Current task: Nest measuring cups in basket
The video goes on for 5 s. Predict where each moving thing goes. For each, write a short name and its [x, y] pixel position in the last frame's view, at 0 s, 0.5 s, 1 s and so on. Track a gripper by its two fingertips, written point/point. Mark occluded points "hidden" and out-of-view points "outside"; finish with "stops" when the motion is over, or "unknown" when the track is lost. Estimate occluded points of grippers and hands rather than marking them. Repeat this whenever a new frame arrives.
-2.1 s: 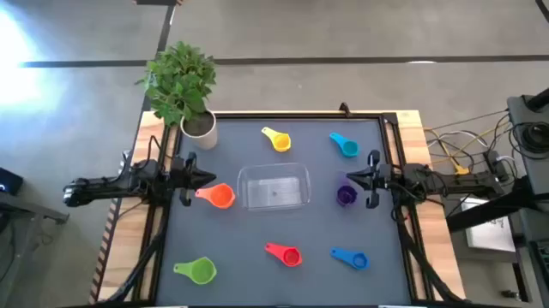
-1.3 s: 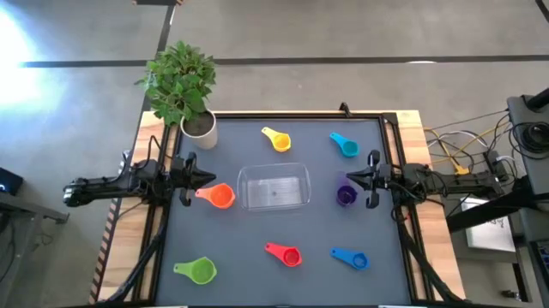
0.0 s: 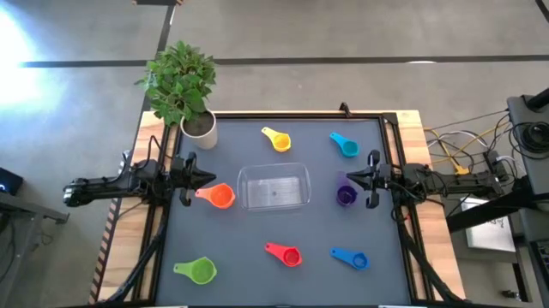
robot's left gripper: [216, 177]/[216, 177] [216, 177]/[216, 177] [216, 177]/[216, 177] [216, 177]/[216, 177] [216, 177]/[216, 177] [205, 174]/[205, 174] [205, 189]/[205, 189] [200, 215]/[200, 215] [199, 231]/[200, 236] [201, 248]/[204, 259] [197, 253]/[200, 266]

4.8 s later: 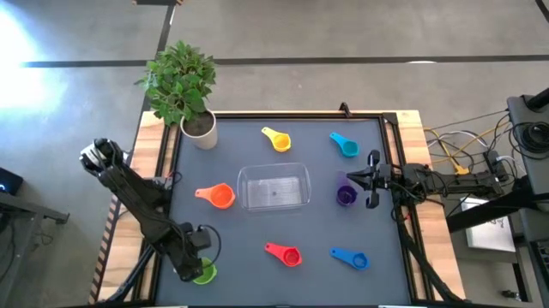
green measuring cup: [197, 270] [197, 270] [195, 268] [194, 258] [199, 229] [201, 202] [208, 189] [212, 191] [215, 192] stops
robot's left gripper: [197, 253]/[200, 266] [197, 254]/[200, 265] [200, 259]/[200, 259] [199, 252]/[199, 252] [201, 214]/[201, 214] [204, 189]/[204, 189] [211, 180]/[211, 180] [218, 183]/[218, 183] [219, 183]/[220, 187] [230, 169]/[232, 177] [244, 162]/[246, 172]

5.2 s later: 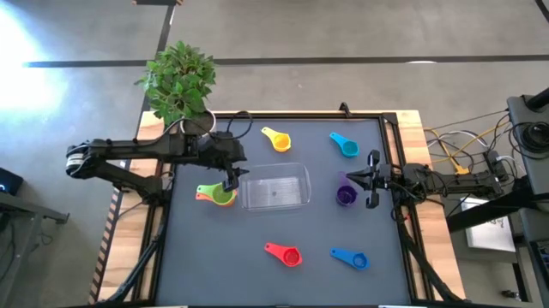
robot's left gripper: [247, 161]/[248, 171] [254, 158]/[255, 168] [256, 156]/[258, 166] [259, 154]/[260, 165] [245, 167]/[246, 178] [242, 179]/[242, 190] [243, 177]/[243, 189] [243, 178]/[243, 189] [243, 178]/[243, 189] [237, 176]/[237, 187] [224, 171]/[223, 182]
robot's right gripper: [346, 177]/[346, 177] [346, 177]/[346, 177] [346, 177]/[346, 177] [346, 177]/[346, 177] [346, 177]/[346, 177] [346, 177]/[346, 177] [346, 177]/[346, 177] [346, 177]/[346, 177] [347, 174]/[347, 174] [347, 174]/[347, 174] [353, 167]/[353, 167]

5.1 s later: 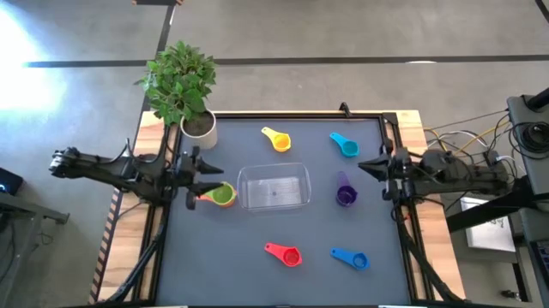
purple measuring cup: [346, 192] [346, 192] [346, 192] [346, 192] [333, 186] [317, 178] [285, 189] [272, 195] [269, 198] stops
robot's left gripper: [224, 173]/[223, 183] [217, 171]/[217, 182] [218, 173]/[217, 183] [218, 173]/[217, 183] [218, 174]/[218, 184] [223, 173]/[222, 184] [238, 175]/[237, 187] [252, 179]/[250, 194] [261, 182]/[259, 198] [263, 189]/[259, 202] [263, 192]/[260, 201]
robot's right gripper: [352, 167]/[352, 167] [352, 181]/[352, 180] [350, 190]/[355, 183] [349, 191]/[352, 186] [346, 185]/[346, 185] [319, 173]/[319, 173] [288, 183]/[288, 183] [275, 189]/[275, 189] [271, 190]/[271, 190] stops

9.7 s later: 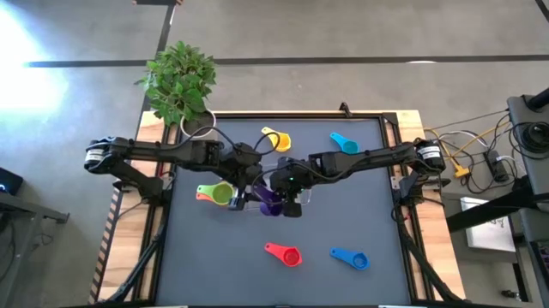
purple measuring cup: [269, 201] [269, 201] [269, 201] [270, 200] [270, 197] [270, 192] [271, 193] [272, 193] [272, 192] [268, 188] [239, 187]
robot's left gripper: [265, 187]/[261, 201] [266, 188]/[262, 201] [265, 190]/[262, 198] [261, 191]/[259, 198] [256, 194]/[256, 194] [258, 194]/[258, 194] [265, 187]/[264, 193] [268, 188]/[267, 197] [268, 191]/[268, 192] [267, 186]/[267, 187] [231, 185]/[231, 186]
robot's right gripper: [272, 194]/[272, 194] [272, 194]/[272, 194] [272, 194]/[272, 194] [273, 194]/[273, 194] [273, 192]/[272, 191] [276, 191]/[276, 189] [286, 188]/[286, 187] [290, 188]/[290, 186] stops

